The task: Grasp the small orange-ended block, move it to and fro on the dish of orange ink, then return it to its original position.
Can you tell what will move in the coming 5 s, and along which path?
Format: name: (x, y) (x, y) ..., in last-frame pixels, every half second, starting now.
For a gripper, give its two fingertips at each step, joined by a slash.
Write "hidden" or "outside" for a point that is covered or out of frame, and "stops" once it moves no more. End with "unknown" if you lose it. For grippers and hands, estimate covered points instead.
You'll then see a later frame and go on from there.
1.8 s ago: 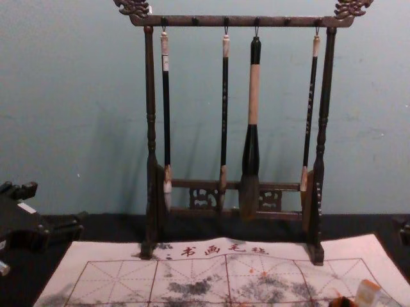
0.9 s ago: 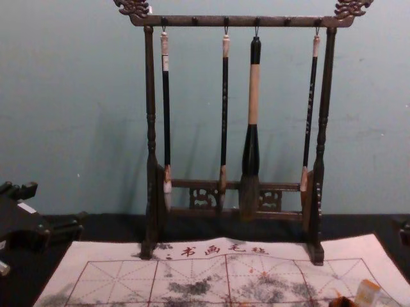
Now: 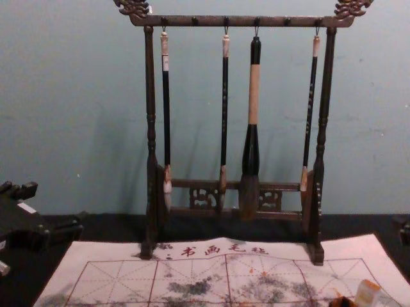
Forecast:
robot's right gripper: (399, 221)/outside (399, 221)/outside (399, 220)/outside (401, 220)/outside (398, 221)/outside (380, 236)/outside (364, 268)/(400, 239) (357, 292)/(391, 268) (353, 297)/(386, 275) (346, 301)/(379, 280) (345, 303)/(378, 282)

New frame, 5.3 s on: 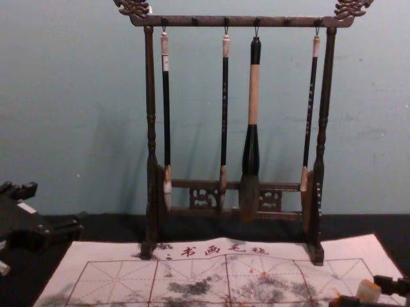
small orange-ended block: (364, 301) (364, 301) (365, 302) (364, 300) (361, 296) (344, 275) (327, 254) (288, 274) (257, 294) (243, 301) (239, 302)
robot's right gripper: (346, 302)/(377, 282) (352, 297)/(370, 285) (363, 293)/(367, 291) (363, 293)/(367, 291) (360, 282)/(363, 279) (363, 247)/(366, 245) (331, 229)/(335, 226) (282, 261)/(285, 257) (250, 285)/(253, 280) (236, 297)/(239, 292) (233, 294)/(236, 289)

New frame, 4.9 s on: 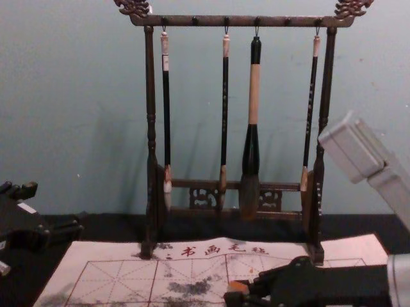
small orange-ended block: (236, 304) (249, 295) (258, 299) (252, 304) (239, 304) (245, 296) (263, 294) (262, 297) (249, 298) (246, 299) (251, 301)
robot's right gripper: (232, 296)/(235, 291) (244, 281)/(247, 277) (255, 286)/(258, 281) (248, 303)/(251, 297) (230, 298)/(233, 293) (238, 282)/(242, 278) (258, 279)/(261, 274) (261, 293)/(264, 288) (241, 294)/(244, 289) (247, 276)/(250, 271) (265, 272)/(268, 268)

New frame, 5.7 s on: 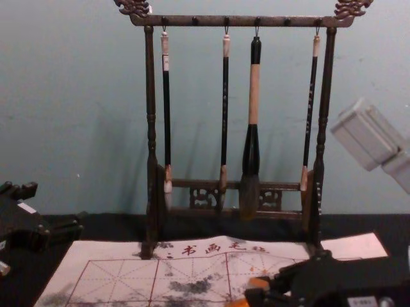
small orange-ended block: (258, 303) (254, 297) (259, 291) (270, 290) (279, 284) (307, 266) (345, 256) (354, 268) (354, 284) (348, 296) (347, 300)
robot's right gripper: (251, 293)/(254, 288) (240, 286)/(243, 281) (254, 272)/(257, 268) (267, 275)/(270, 271) (266, 272)/(269, 268) (305, 243)/(308, 239) (342, 236)/(346, 233) (350, 250)/(353, 246) (348, 269)/(351, 265) (342, 283)/(345, 279) (341, 292)/(345, 288)

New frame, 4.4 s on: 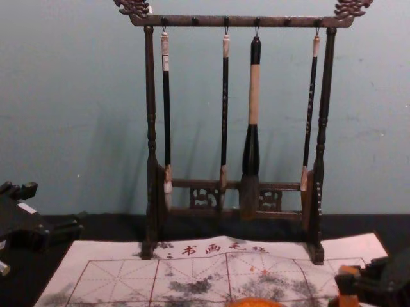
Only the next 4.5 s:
small orange-ended block: (348, 294) (347, 299) (347, 301) (348, 299) (349, 299) hidden hidden (354, 305) stops
robot's right gripper: (343, 281)/(346, 277) (341, 292)/(345, 288) (342, 291)/(345, 287) (336, 295)/(346, 283) (327, 305)/(351, 275) outside/(355, 271) (327, 263)/(363, 233) (392, 230)/outside outside outside

